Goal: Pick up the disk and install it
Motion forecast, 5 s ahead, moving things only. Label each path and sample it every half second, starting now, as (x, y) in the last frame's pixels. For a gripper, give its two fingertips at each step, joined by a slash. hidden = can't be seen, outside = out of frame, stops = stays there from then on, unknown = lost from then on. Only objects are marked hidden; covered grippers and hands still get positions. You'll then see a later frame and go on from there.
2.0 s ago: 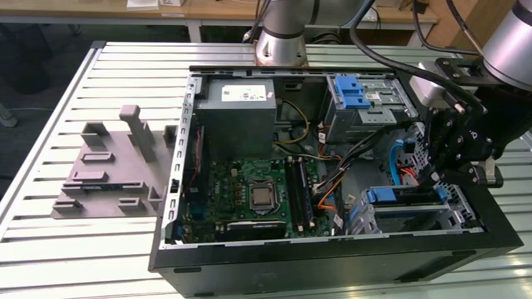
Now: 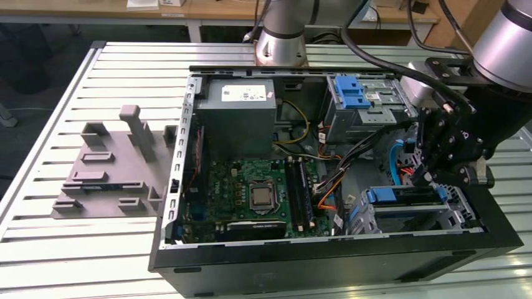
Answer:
gripper: (419, 181)/(419, 182) (417, 181)/(417, 181) (415, 179)/(415, 179) (409, 179)/(409, 180) (409, 176)/(409, 176) (412, 170)/(412, 170) (413, 164)/(413, 164) (412, 160)/(412, 160) (409, 155)/(410, 156) (408, 152)/(408, 153) (407, 149)/(407, 149)

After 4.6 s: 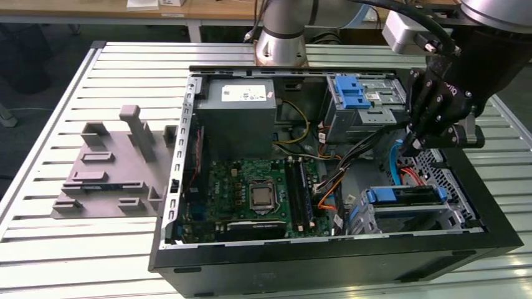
gripper: (408, 152)/(408, 152) (407, 148)/(407, 148) (406, 143)/(406, 144) (404, 140)/(405, 141) (403, 139)/(404, 139) (402, 138)/(404, 142) (402, 140)/(404, 144) (401, 141)/(404, 146) (401, 140)/(405, 148) (402, 143)/(406, 151) (401, 145)/(405, 153)

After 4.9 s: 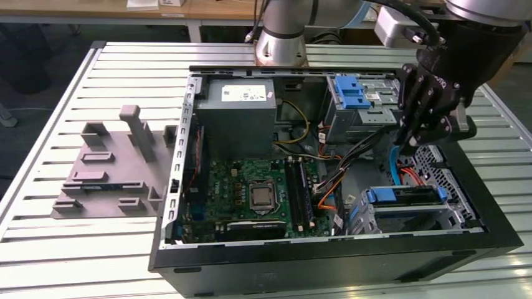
gripper: (401, 144)/(405, 152) (401, 146)/(405, 154) (402, 149)/(404, 153) (400, 146)/(402, 149) (400, 146)/(402, 150) (401, 148)/(402, 152) (401, 151)/(403, 154) (401, 151)/(402, 155) (402, 154)/(403, 158) stops

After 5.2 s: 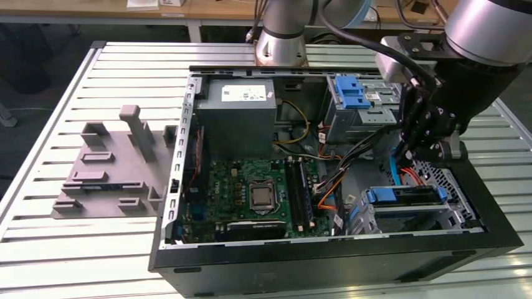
gripper: (400, 157)/(402, 161) (400, 158)/(402, 161) (400, 158)/(402, 161) (400, 159)/(402, 163) (401, 163)/(402, 167) (402, 167)/(403, 171) (403, 173)/(404, 176) (403, 173)/(404, 177) (404, 177)/(405, 181) (404, 181)/(406, 185) (404, 182)/(406, 186)

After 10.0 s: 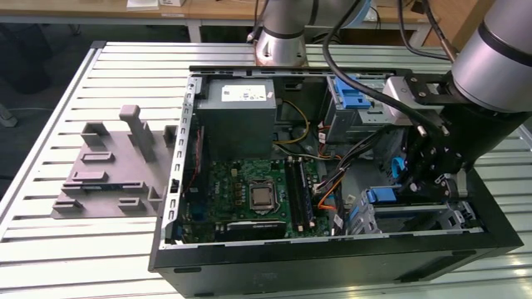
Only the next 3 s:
gripper: (404, 182)/(407, 191) (405, 181)/(408, 189) (405, 181)/(408, 189) (405, 180)/(408, 189) (406, 179)/(410, 187) (408, 177)/(411, 185) (410, 180)/(410, 181)

